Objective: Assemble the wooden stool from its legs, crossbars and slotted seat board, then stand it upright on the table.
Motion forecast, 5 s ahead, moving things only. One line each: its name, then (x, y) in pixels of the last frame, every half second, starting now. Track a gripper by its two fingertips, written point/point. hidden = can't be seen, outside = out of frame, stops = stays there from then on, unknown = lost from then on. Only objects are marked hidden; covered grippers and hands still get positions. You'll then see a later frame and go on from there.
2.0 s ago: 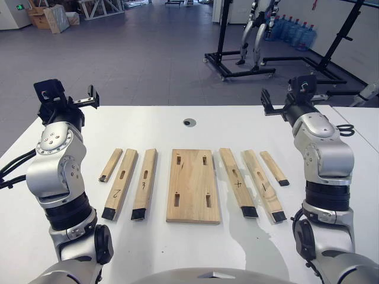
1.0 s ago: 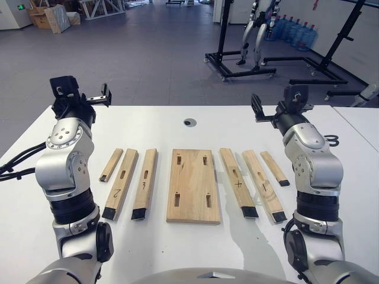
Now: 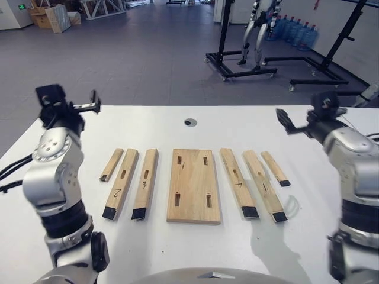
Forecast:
short wooden crossbar: (275, 169) (275, 169) (275, 169) (274, 169) (253, 144) (207, 82) (176, 102) (169, 111) (169, 111) (169, 111) (161, 116)
left gripper: (57, 95)/(94, 91) (55, 106)/(91, 101) (58, 108)/(94, 104) (60, 109)/(96, 103) (85, 92)/(113, 87) (146, 50)/(156, 46) (162, 108)/(172, 83) (158, 106)/(172, 76) (163, 106)/(174, 88) (164, 103)/(169, 95) (155, 107)/(159, 101)
right gripper: (277, 109)/(314, 106) (272, 154)/(302, 151) (266, 168)/(292, 164) (266, 172)/(283, 169) (250, 149)/(261, 146) (205, 90)/(217, 86) (176, 111)/(187, 105) (171, 120)/(180, 113) (171, 120)/(180, 113) (170, 119)/(179, 112) (177, 118)/(190, 107)

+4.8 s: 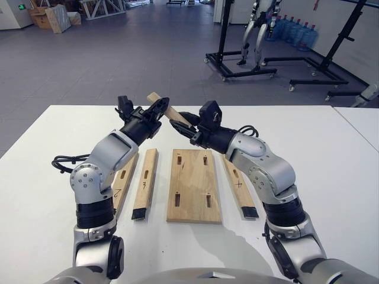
short wooden crossbar: (171, 112) (146, 121) (127, 142) (112, 159) (114, 161) (114, 164) stops
left gripper: (164, 104)/(169, 98) (142, 112)/(145, 106) (121, 132)/(127, 128) (106, 149)/(114, 146) (108, 152)/(116, 150) (108, 154)/(117, 152) (107, 147)/(120, 146) (83, 75)/(102, 76) (86, 60)/(105, 61) (101, 104)/(116, 105) (88, 91)/(104, 91)
right gripper: (169, 120)/(179, 112) (188, 115)/(206, 99) (199, 116)/(219, 105) (207, 118)/(229, 110) (206, 119)/(228, 111) (205, 120)/(227, 111) stops

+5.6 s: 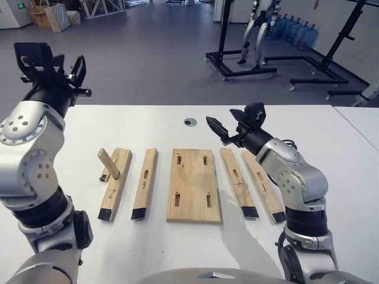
short wooden crossbar: (109, 164) (110, 164) (112, 164) (112, 164) (112, 164) (114, 164) (117, 132) (134, 122) (151, 112) (162, 112) (165, 115)
wooden leg marked 2: (115, 185) (116, 185) (116, 185) (116, 185) (116, 185) (120, 185) (127, 151) (153, 140) (179, 129) (192, 129) (196, 133)
left gripper: (63, 55)/(82, 56) (80, 100)/(100, 103) (97, 145)/(118, 150) (101, 168)/(123, 173) (102, 186)/(123, 190) (110, 189)/(124, 191) (115, 158)/(131, 161) (144, 149)/(155, 150) (172, 139)/(180, 140) (187, 140)/(193, 140) (190, 143)/(196, 144)
right gripper: (206, 117)/(230, 109) (213, 118)/(238, 112) (221, 119)/(245, 114) (220, 119)/(244, 114) (217, 119)/(240, 113) (217, 119)/(240, 113) (216, 115)/(240, 109) (212, 102)/(224, 107) (208, 89)/(208, 105) (198, 83)/(192, 103) (192, 88)/(185, 106)

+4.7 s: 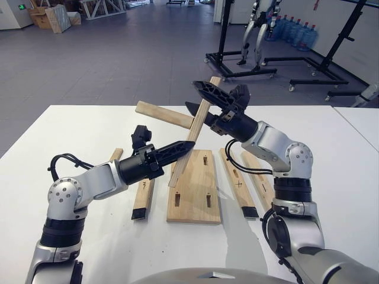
short wooden crossbar: (165, 115) (166, 116) (167, 116) (174, 115) (187, 111) (200, 107) (208, 99) (199, 115) (192, 126) (193, 123) (191, 130)
wooden leg marked 2: (195, 132) (196, 133) (198, 133) (204, 131) (215, 124) (225, 118) (236, 106) (230, 119) (223, 126) (223, 125) (219, 130)
left gripper: (189, 143)/(195, 143) (191, 143)/(196, 144) (192, 144)/(198, 144) (190, 142)/(196, 142) (179, 134)/(187, 133) (169, 126)/(177, 125) (164, 129)/(172, 129) (165, 133)/(173, 133) (167, 136)/(175, 136) (169, 137)/(177, 137) (171, 139)/(179, 140)
right gripper: (193, 82)/(185, 102) (191, 90)/(185, 106) (191, 96)/(186, 106) (195, 98)/(192, 106) (204, 97)/(204, 103) (214, 95)/(216, 100) (221, 91)/(225, 91) (215, 110)/(216, 102) (206, 124)/(207, 112) (206, 122)/(207, 110) (203, 129)/(203, 117)

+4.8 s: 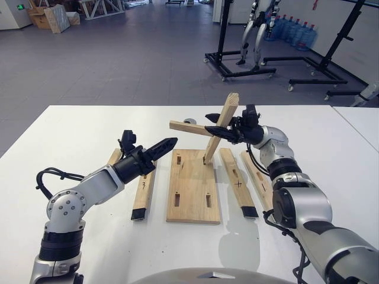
short wooden crossbar: (192, 128) (189, 133) (188, 133) (188, 134) (187, 137) (189, 135) (190, 134) stops
wooden leg marked 2: (220, 129) (217, 131) (217, 131) (217, 132) (216, 134) (215, 137) (216, 137) (216, 137) (217, 136) stops
slotted wooden seat board: (193, 186) (193, 186) (193, 186) (193, 186) (192, 188) (182, 189) (180, 189) (180, 189) (180, 189) (181, 188) (188, 189)
left gripper: (170, 138)/(178, 139) (172, 141)/(180, 141) (172, 141)/(181, 142) (172, 141)/(181, 142) (174, 141)/(182, 142) (174, 141)/(182, 142) (176, 143)/(184, 143) (164, 145)/(176, 148) (143, 147)/(161, 154) (128, 153)/(152, 164) (137, 174)/(160, 185)
right gripper: (204, 127)/(205, 116) (201, 131)/(201, 120) (200, 131)/(200, 120) (200, 132)/(200, 121) (198, 137)/(198, 124) (199, 135)/(201, 127) (193, 155)/(198, 147) (203, 159)/(211, 150) (223, 152)/(234, 142) (241, 143)/(256, 133) (251, 126)/(270, 121)

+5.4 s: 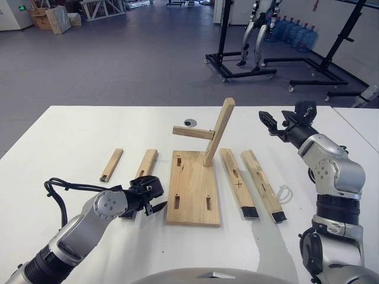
wooden leg marked 1: (263, 186) (263, 186) (263, 186) (268, 186) (282, 124) (216, 91) (185, 92) (177, 96) (172, 99) (172, 106) (174, 115)
left gripper: (143, 191)/(168, 202) (117, 115)/(139, 128) (90, 118)/(115, 121) (88, 122)/(113, 124) (99, 105)/(117, 104) (147, 73)/(159, 71) (165, 70)/(175, 66) (172, 72)/(178, 66) (180, 75)/(181, 65) (182, 80)/(182, 70) (181, 86)/(182, 79)
right gripper: (259, 112)/(282, 111) (255, 162)/(280, 159) (248, 192)/(270, 187) (264, 192)/(277, 187) (276, 134)/(288, 134) (218, 115)/(229, 109) (194, 122)/(203, 113) (188, 127)/(196, 117) (183, 132)/(191, 120) (183, 138)/(189, 124) (185, 145)/(189, 129)

